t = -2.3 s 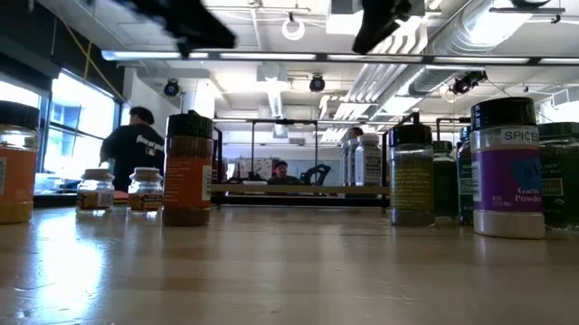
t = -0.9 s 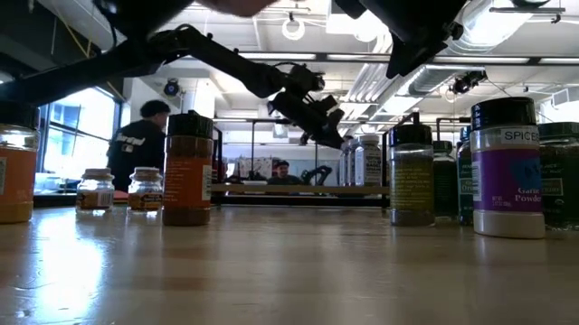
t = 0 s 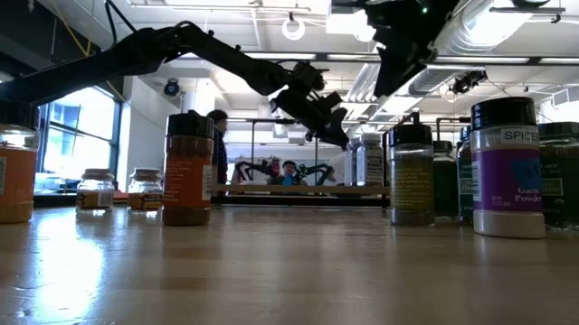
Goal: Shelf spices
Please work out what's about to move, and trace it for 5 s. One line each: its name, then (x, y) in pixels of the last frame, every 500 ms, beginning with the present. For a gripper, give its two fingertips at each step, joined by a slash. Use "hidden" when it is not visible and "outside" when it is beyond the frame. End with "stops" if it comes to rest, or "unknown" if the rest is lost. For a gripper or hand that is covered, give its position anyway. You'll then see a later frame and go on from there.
robot's left gripper: (351, 143)/(351, 143) (335, 131)/(335, 131) (343, 150)/(343, 150) (350, 151)/(350, 151) (351, 151)/(351, 151) (352, 167)/(352, 167) (351, 171)/(351, 171) (355, 167)/(355, 167) (360, 159)/(360, 159) (354, 144)/(354, 144) (346, 141)/(346, 141)
robot's right gripper: (375, 97)/(383, 95) (371, 116)/(380, 115) (363, 131)/(371, 131) (358, 131)/(367, 131) (358, 123)/(368, 123) (366, 133)/(375, 133) (357, 136)/(367, 136) (362, 139)/(372, 139) (363, 140)/(373, 140) (362, 140)/(372, 141) (360, 133)/(369, 134)

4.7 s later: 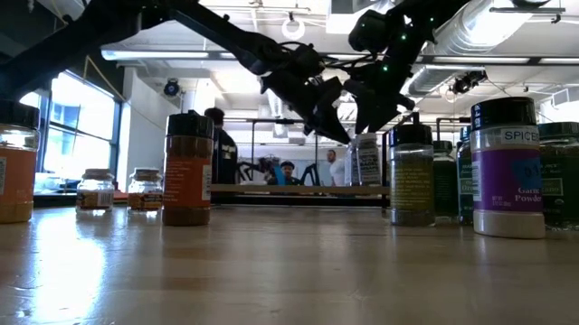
robot's left gripper: (348, 142)/(348, 142) (345, 142)/(345, 142) (328, 111)/(328, 111) (212, 54)/(212, 54) (119, 18)/(119, 18) (108, 51)/(108, 51) (110, 52)/(110, 52) (117, 45)/(117, 45) (126, 36)/(126, 36) stops
robot's right gripper: (358, 138)/(367, 139) (362, 130)/(371, 130) (352, 98)/(360, 98) (300, 50)/(306, 59) outside/(204, 5) outside outside outside outside outside outside

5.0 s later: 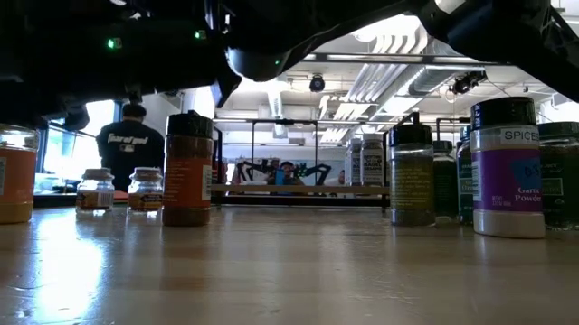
white-capped bagel seasoning jar: hidden hidden (25, 32) (231, 110) (348, 126) (367, 162) (364, 163) (364, 163) (365, 149) (368, 127) (375, 148)
black-capped jar with olive-yellow label: (412, 175) (412, 175) (412, 175) (412, 175) (412, 175) (416, 203) stops
robot's left gripper: (127, 37)/(127, 37) (128, 37)/(128, 37) (127, 35)/(127, 35) (128, 24)/(128, 24) outside (241, 4)/(241, 4) (244, 19)/(244, 19) (236, 20)/(236, 20) (232, 22)/(232, 22) (230, 23)/(230, 23) (228, 18)/(228, 18)
robot's right gripper: outside outside outside (192, 79)/(195, 86) (318, 78)/(315, 99) (348, 126)/(339, 141) (365, 130)/(340, 139) (356, 92)/(331, 112) (343, 98)/(334, 110) (356, 88)/(352, 89) (363, 133)/(360, 133)

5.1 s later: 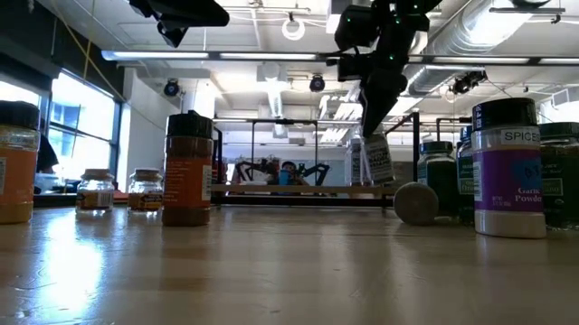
dark red spice jar with black cap: (188, 169) (188, 169) (188, 169) (194, 169) (225, 170) (256, 170) (280, 136) (317, 125) (328, 151) (331, 164) (332, 164)
robot's left gripper: (229, 19)/(229, 19) (229, 18)/(229, 18) (229, 19)/(229, 19) (160, 72)/(156, 67) (189, 143)/(167, 124) (265, 142)/(263, 129) (292, 125)/(294, 113) (324, 112)/(331, 107) (338, 147)/(346, 144) (335, 152)/(345, 150) (335, 152)/(345, 150)
robot's right gripper: (364, 136)/(361, 137) (367, 139)/(364, 137) (354, 108)/(353, 107) (302, 59)/(302, 65) (337, 21)/(338, 30) (355, 8)/(356, 15) (373, 27)/(376, 29) (399, 7)/(406, 12) outside/(424, 6) stops

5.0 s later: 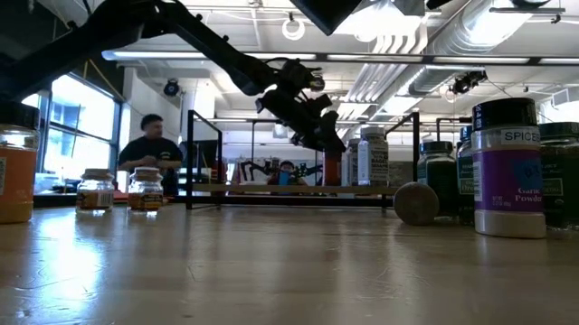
orange spice jar with black cap: (9, 162) (9, 162) (9, 162) (9, 162) (12, 162) (46, 164) (50, 155) (114, 119) (306, 129) (321, 139) (336, 148)
robot's left gripper: (335, 152)/(345, 150) (309, 117)/(318, 118) (245, 36)/(247, 25) (65, 69)/(56, 46) outside (86, 169)/(52, 166) (67, 158)/(34, 153) (150, 89)/(136, 76) (309, 123)/(310, 125) (324, 141)/(327, 142) (334, 141)/(338, 143)
robot's right gripper: outside/(426, 6) outside/(425, 5) (405, 6)/(410, 7) (385, 39)/(383, 30) (380, 38)/(379, 30) (381, 39)/(380, 31) (382, 39)/(381, 32) (418, 38)/(417, 30) (445, 21)/(444, 17) (445, 16)/(446, 14) (444, 16)/(446, 14)

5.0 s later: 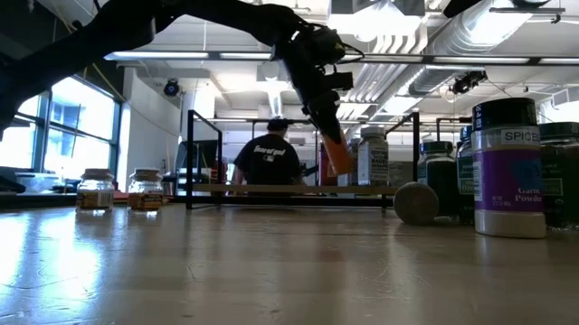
black-capped jar with olive-yellow label: (416, 203) (416, 203) (416, 203) (416, 203) (416, 203) (416, 203) (416, 203) (416, 203) (416, 203) (404, 204) (350, 203)
orange spice jar with black cap: (336, 148) (341, 160) (339, 161) (339, 161) (338, 161) (333, 161) (329, 161) stops
robot's left gripper: (334, 141)/(338, 143) (338, 136)/(344, 139) (339, 124)/(344, 129) (341, 124)/(345, 124) (338, 135)/(340, 135) (333, 136)/(335, 137) (327, 110)/(329, 110) (295, 91)/(295, 89) (242, 106)/(242, 106) (233, 114)/(233, 113) (230, 110)/(230, 110)
robot's right gripper: (444, 16)/(446, 14) (444, 15)/(445, 14) (444, 15)/(445, 14) (443, 15)/(445, 14) (442, 14)/(444, 13) (442, 14)/(444, 13) (445, 27)/(441, 29) (395, 58)/(385, 68) (423, 169)/(407, 169) (417, 191)/(406, 190) (334, 131)/(328, 132)

